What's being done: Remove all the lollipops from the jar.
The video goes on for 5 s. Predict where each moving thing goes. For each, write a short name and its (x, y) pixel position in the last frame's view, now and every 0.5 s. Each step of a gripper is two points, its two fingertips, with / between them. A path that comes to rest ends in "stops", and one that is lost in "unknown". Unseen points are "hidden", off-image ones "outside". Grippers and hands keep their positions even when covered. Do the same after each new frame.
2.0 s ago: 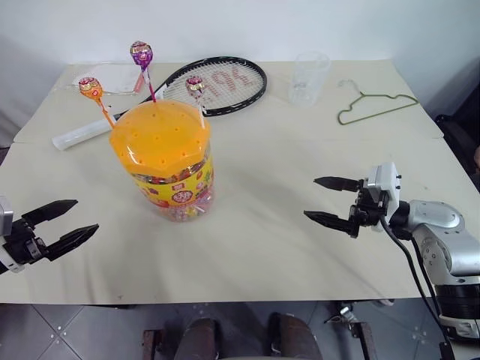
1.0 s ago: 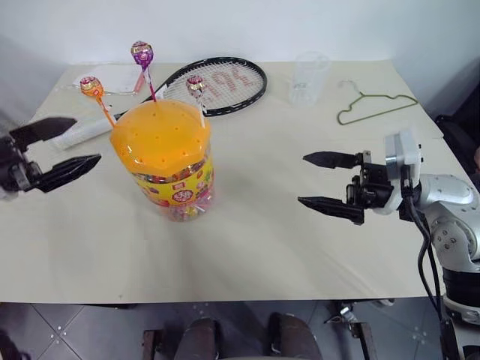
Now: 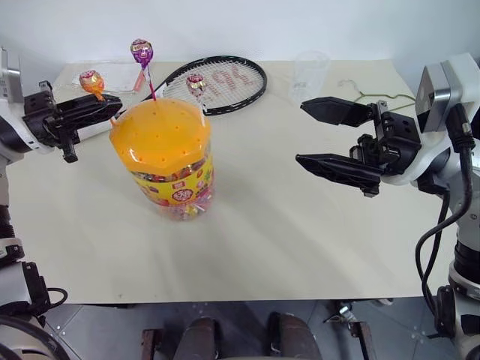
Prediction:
orange lollipop: (97, 94) (62, 67) (51, 147) (59, 221) (67, 223) (65, 226) (65, 226) (61, 227) (56, 231) stops
brown lollipop with white stick: (198, 94) (193, 96) (191, 94) (192, 92) (193, 92) (191, 92) (191, 92) (186, 92) (179, 94) (183, 91) (224, 72)
purple lollipop: (145, 64) (138, 65) (135, 64) (136, 63) (138, 62) (133, 62) (133, 62) (128, 63) (120, 65) (116, 66) (119, 64)
left gripper: (120, 99)/(122, 105) (80, 70)/(83, 74) (66, 151)/(68, 157) (70, 224)/(71, 235) (81, 215)/(87, 219) (62, 197)/(67, 201) (35, 110)/(61, 131) (43, 112)/(55, 147) (39, 129)/(52, 166) (40, 133)/(53, 169) (39, 134)/(50, 170)
right gripper: (300, 106)/(295, 157) (301, 118)/(299, 169) (306, 126)/(303, 170) (311, 133)/(306, 173) (321, 103)/(313, 144) (323, 101)/(317, 142) (297, 93)/(290, 141) (233, 101)/(222, 138) (196, 78)/(185, 111) (189, 80)/(179, 106) (224, 67)/(218, 83)

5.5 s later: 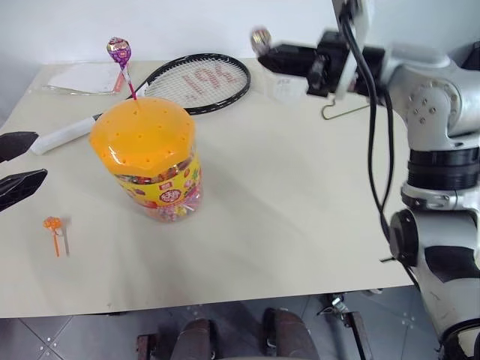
orange lollipop: (55, 232) (54, 232) (61, 227) (58, 230) (58, 230) (51, 235) (42, 241) (40, 243) (40, 243) (43, 241) (43, 241)
brown lollipop with white stick: (265, 52) (306, 176) (311, 188) (302, 187) (305, 188) hidden hidden hidden hidden (296, 187) (293, 185)
purple lollipop: (123, 63) (121, 63) (133, 61) (125, 61) (127, 61) (115, 63) (103, 65) (91, 46) (79, 22) (234, 33) (359, 177)
left gripper: (39, 135)/(47, 171) (32, 155)/(38, 196) (26, 166)/(34, 209) (25, 159)/(35, 200) (20, 141)/(34, 179) (20, 140)/(36, 179) (20, 138)/(39, 178) (20, 135)/(39, 175) (19, 133)/(40, 173) (23, 136)/(41, 175) (42, 146)/(52, 184)
right gripper: (260, 54)/(257, 59) (304, 173)/(301, 177) (307, 188)/(304, 191) (325, 160)/(308, 183) (243, 62)/(232, 97) (179, 68)/(164, 99) (121, 77)/(100, 105) (89, 43)/(74, 61) (64, 11)/(59, 16) (229, 33)/(225, 40) (355, 175)/(352, 178)

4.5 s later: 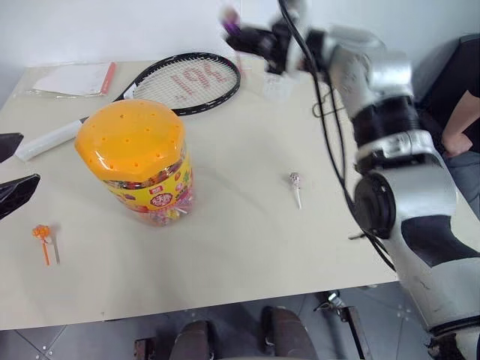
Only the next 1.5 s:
orange lollipop: (43, 241) (43, 241) (52, 234) (51, 235)
purple lollipop: (234, 33) (359, 177) (360, 185) (357, 186)
left gripper: (23, 136)/(41, 175) (42, 146)/(52, 184) (39, 162)/(56, 188) (29, 171)/(50, 193)
right gripper: (229, 33)/(225, 40) (355, 175)/(352, 178) (362, 185)/(344, 196) (356, 179)/(343, 204)

